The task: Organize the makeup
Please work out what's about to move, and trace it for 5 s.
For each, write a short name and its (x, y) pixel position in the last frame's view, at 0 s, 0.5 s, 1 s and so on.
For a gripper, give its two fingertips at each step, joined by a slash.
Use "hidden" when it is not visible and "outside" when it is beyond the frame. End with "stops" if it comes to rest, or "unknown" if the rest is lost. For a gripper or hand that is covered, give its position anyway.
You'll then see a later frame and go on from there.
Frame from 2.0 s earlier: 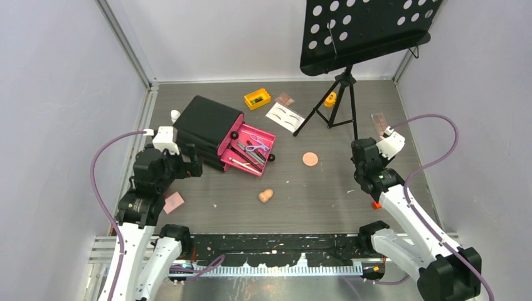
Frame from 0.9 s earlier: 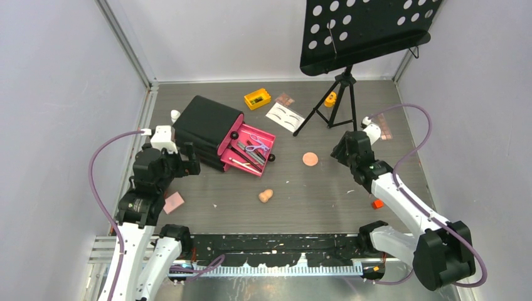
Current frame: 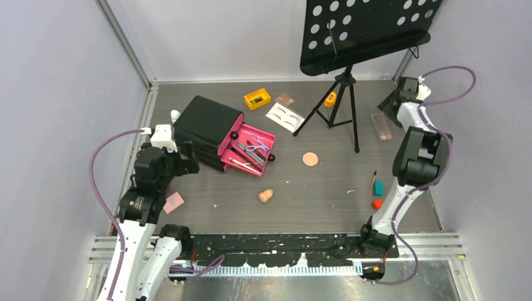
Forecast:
long brown eyeshadow palette: (382, 126) (382, 126) (382, 127) (380, 133) (376, 148) (371, 168) (363, 185) (355, 194) stops
thin pink makeup brush: (372, 185) (372, 185) (372, 185) (372, 185) (372, 185) (366, 187) (354, 192) (343, 203) (340, 207) stops
small teal block: (378, 188) (378, 188) (378, 188) (378, 188) (378, 188) (380, 194) (384, 202) (385, 203) (385, 203) (385, 203) hidden
robot's right gripper: (385, 111)/(397, 122) (379, 106)/(392, 114) (377, 109)/(389, 116) (374, 119)/(384, 124) (364, 137)/(376, 143) (367, 152)/(379, 160) (356, 169)/(367, 179) (349, 177)/(361, 187) (357, 165)/(370, 174) (319, 187)/(337, 188) (309, 188)/(326, 183)

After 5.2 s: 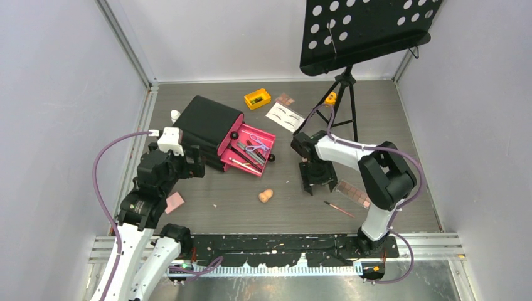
thin pink makeup brush: (339, 210) (339, 210) (339, 210) (339, 210) (333, 204) (322, 189) (308, 170) (302, 161) stops
robot's right gripper: (313, 194)/(330, 190) (322, 200)/(341, 201) (324, 203)/(342, 207) (327, 204)/(339, 207) (324, 203)/(333, 205) (293, 181)/(302, 182) (285, 173)/(295, 172) (296, 158)/(307, 156) (300, 175)/(314, 173) (296, 169)/(309, 167) (297, 163)/(301, 163)

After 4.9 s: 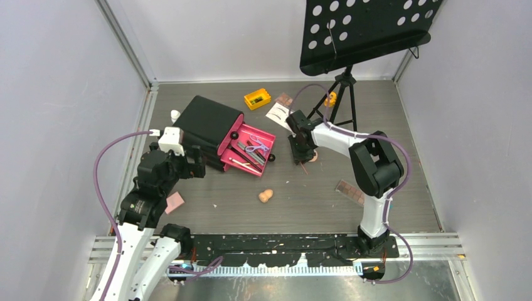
thin pink makeup brush: (300, 162) (298, 164) (284, 147) (263, 138) (254, 139) stops
round peach powder puff: (310, 155) (310, 155) (310, 155) (310, 155) (310, 155) (310, 155) (310, 155) (310, 155) (310, 155) (301, 151) (273, 139)
robot's right gripper: (297, 164)/(302, 163) (300, 165)/(300, 165) (284, 145)/(284, 145) (262, 136)/(262, 136) (251, 143)/(254, 137) (264, 141)/(274, 132) (311, 149)/(324, 148) (314, 149)/(323, 150) (310, 150)/(317, 151) (314, 152)/(314, 152) (278, 123)/(278, 123)

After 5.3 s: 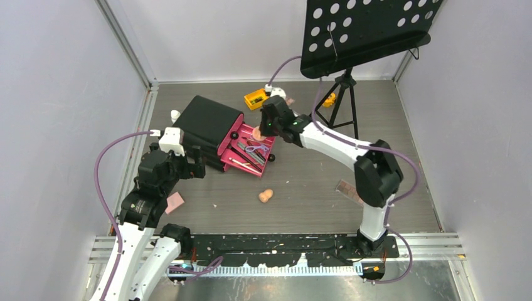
round peach powder puff: (259, 133) (245, 136) (240, 140) (239, 141) (239, 141) (239, 141) (239, 141) (239, 141) hidden hidden hidden
peach gourd-shaped makeup sponge: (265, 195) (265, 195) (265, 195) (265, 195) (265, 195) (265, 195) (269, 190) (273, 175) hidden hidden hidden
robot's left gripper: (178, 155)/(205, 157) (178, 155)/(205, 157) (178, 155)/(205, 157) (178, 155)/(205, 157) (178, 155)/(205, 157) (178, 155)/(205, 157) (179, 154)/(206, 156) (180, 145)/(207, 146) (175, 148)/(203, 149) stops
robot's right gripper: (261, 128)/(261, 128) (247, 132)/(247, 132) (240, 134)/(247, 134) (257, 139)/(266, 137) (264, 181)/(275, 182) (264, 189)/(273, 195) (269, 188)/(272, 190) (285, 176)/(288, 177) (259, 158)/(262, 156) (243, 155)/(246, 150) (240, 150)/(249, 136)

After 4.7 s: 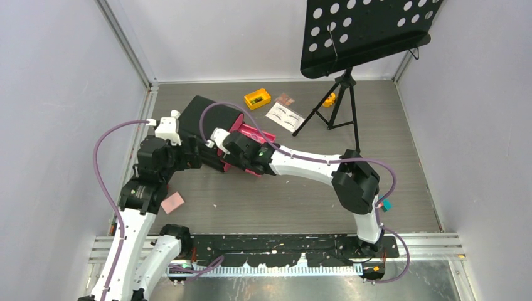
peach gourd-shaped makeup sponge: hidden (249, 152) (248, 152) (248, 152) (252, 153) (260, 154) (262, 157) (260, 159) (258, 157) (258, 141) (253, 128)
robot's right gripper: (240, 157)/(248, 144) (249, 140)/(262, 129) (248, 152)/(261, 143) (247, 160)/(255, 154) (253, 148)/(259, 142) (254, 136)/(262, 128) (257, 156)/(266, 147) (259, 160)/(266, 152) (262, 163)/(265, 159) (263, 142)/(266, 140) (253, 132)/(256, 130)

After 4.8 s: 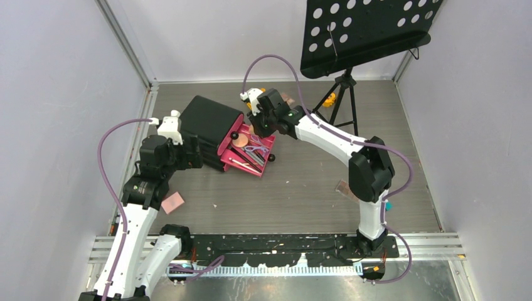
robot's left gripper: (174, 151)/(201, 151) (174, 151)/(201, 151) (174, 151)/(201, 151) (174, 151)/(200, 151) (174, 151)/(200, 151) (174, 151)/(200, 151) (169, 149)/(196, 147) (169, 144)/(196, 138) (170, 121)/(197, 116) (171, 116)/(192, 110) (179, 112)/(196, 107)
robot's right gripper: (256, 132)/(259, 130) (248, 131)/(251, 128) (246, 133)/(249, 131) (243, 137)/(248, 132) (243, 138)/(252, 129) (251, 129)/(263, 121) (265, 135)/(279, 133) (271, 135)/(285, 138) (282, 143)/(297, 146) (285, 150)/(298, 153) (285, 160)/(297, 162)

